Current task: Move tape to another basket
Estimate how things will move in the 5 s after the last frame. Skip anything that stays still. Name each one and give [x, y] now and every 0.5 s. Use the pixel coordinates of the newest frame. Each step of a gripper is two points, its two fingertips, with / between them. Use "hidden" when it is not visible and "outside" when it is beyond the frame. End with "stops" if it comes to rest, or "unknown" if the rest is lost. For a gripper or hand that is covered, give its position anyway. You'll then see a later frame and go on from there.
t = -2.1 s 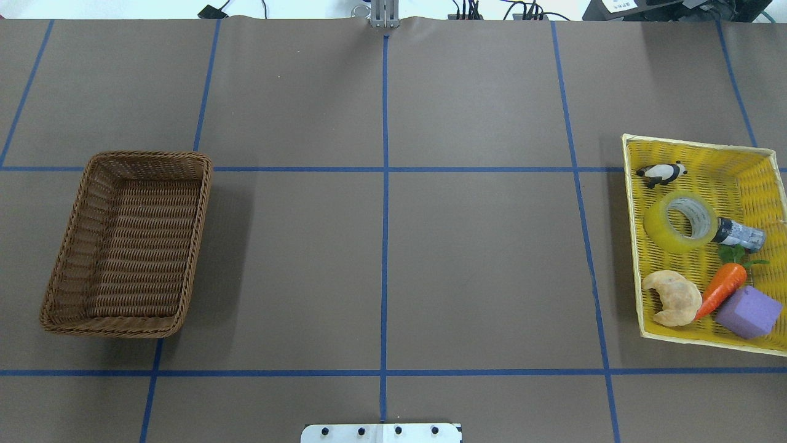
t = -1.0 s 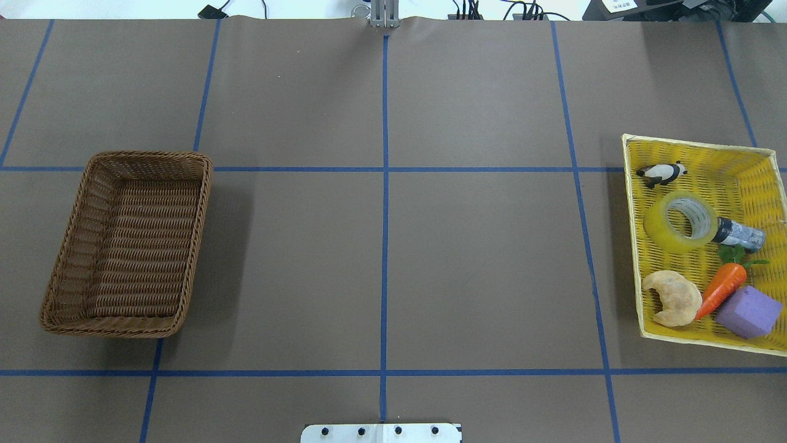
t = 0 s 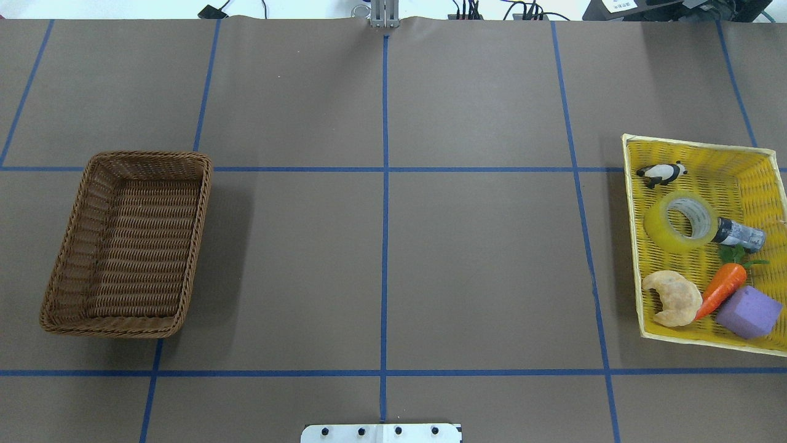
yellow tape roll: [680, 221] [680, 221] [680, 221] [680, 221] [680, 221] [680, 221] [680, 221] [680, 216] [679, 205] [679, 194] [647, 154]
robot's right gripper: outside outside [782, 137]/outside [736, 161]/[766, 139] [712, 184]/[735, 159] [688, 202]/[708, 175] [679, 215]/[699, 188] [681, 217]/[700, 192] [685, 210]/[691, 202] [686, 189]/[690, 183] [659, 146]/[665, 142]

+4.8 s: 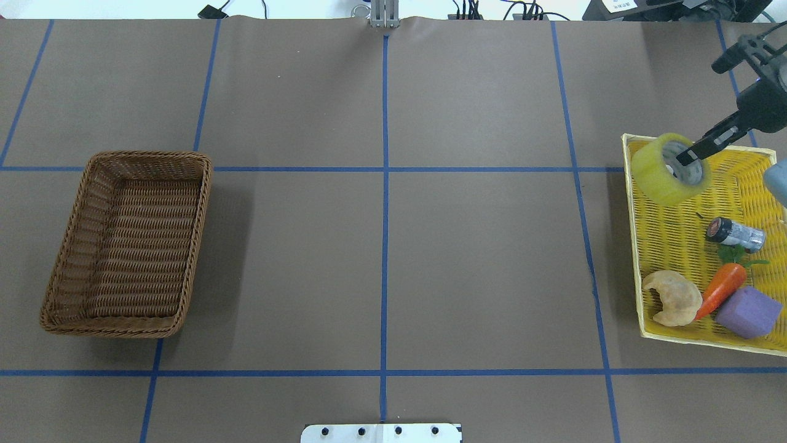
yellow tape roll: [670, 170] [601, 128] [531, 115] [474, 133] [431, 150] [396, 165] [366, 173] [357, 186] [348, 200] [344, 204] [344, 205]
robot's left gripper: outside outside outside outside outside/[13, 64] [97, 83]/[99, 42] [194, 105]/[199, 57] [243, 118]/[248, 61] [262, 130]/[265, 67] [276, 155]/[279, 90] [285, 179]/[285, 110]
robot's right gripper: [677, 162]/[683, 157] [614, 123]/[622, 121] [546, 116]/[555, 115] [488, 137]/[496, 137] [444, 159]/[451, 162] [407, 179]/[414, 182] [383, 179]/[390, 182] [367, 195]/[375, 198] [366, 209]/[373, 211] stops

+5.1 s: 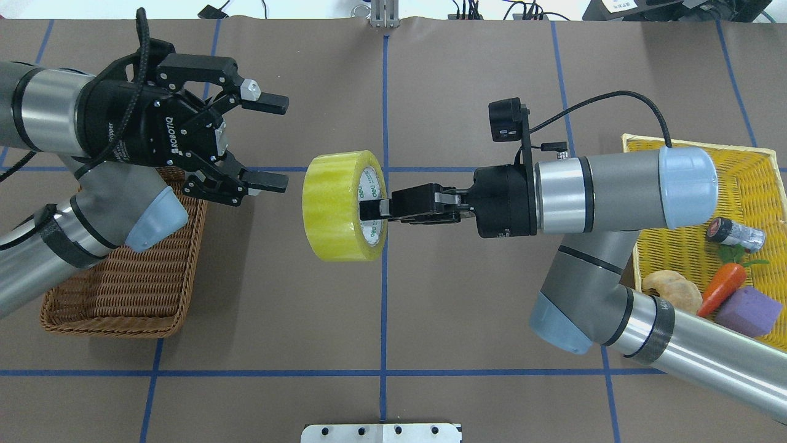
yellow tape roll: [344, 206] [344, 207] [344, 208] [344, 208] [344, 208] [343, 209] [341, 211] [335, 216] [332, 222] [329, 222] [320, 214]
robot's left gripper: [289, 182]/[288, 110] [313, 195]/[310, 122] [328, 200]/[324, 128] [336, 202]/[331, 133] [342, 200]/[339, 139] [348, 202]/[345, 147] [348, 203]/[345, 150] [351, 198]/[350, 164] [350, 194]/[349, 177] [348, 195]/[347, 178] [337, 190]/[336, 174]
robot's right gripper: [361, 211]/[367, 213] [360, 212]/[366, 214] [360, 213]/[366, 215] [360, 213]/[366, 215] [361, 213]/[366, 215] [361, 213]/[366, 215] [359, 210]/[368, 213] [360, 203]/[379, 213] [362, 200]/[382, 212] [405, 179]/[425, 192] [491, 110]/[511, 123]

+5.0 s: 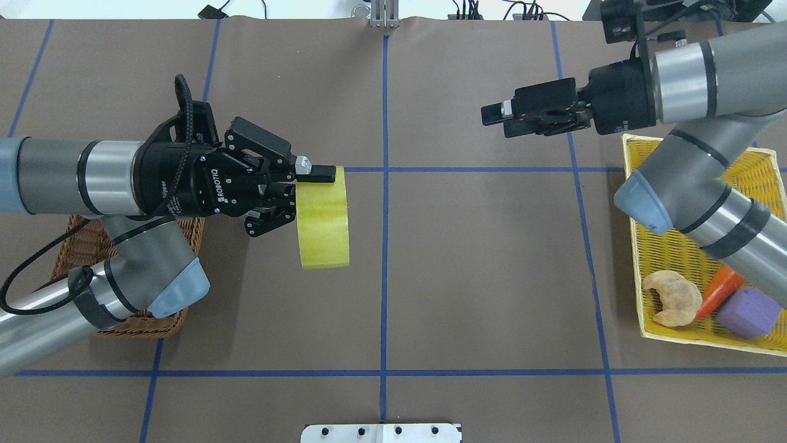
yellow tape roll: [322, 218] [285, 157] [249, 96] [184, 92] [108, 110] [77, 159] [106, 195] [121, 217] [127, 225] stops
robot's left gripper: [338, 191]/[337, 175] [327, 151]/[328, 139] [272, 73]/[275, 61] [200, 57]/[206, 49] [127, 91]/[137, 87] [108, 158]/[119, 156] [131, 199]/[143, 198] [152, 217]/[163, 216] [137, 224]/[167, 222] [57, 186]/[112, 189] outside
robot's right gripper: [486, 115]/[506, 128] [585, 44]/[608, 60] [678, 22]/[708, 33] [734, 37]/[777, 31] [764, 67]/outside [768, 112]/outside [762, 143]/outside [768, 153]/outside [772, 153]/outside outside outside

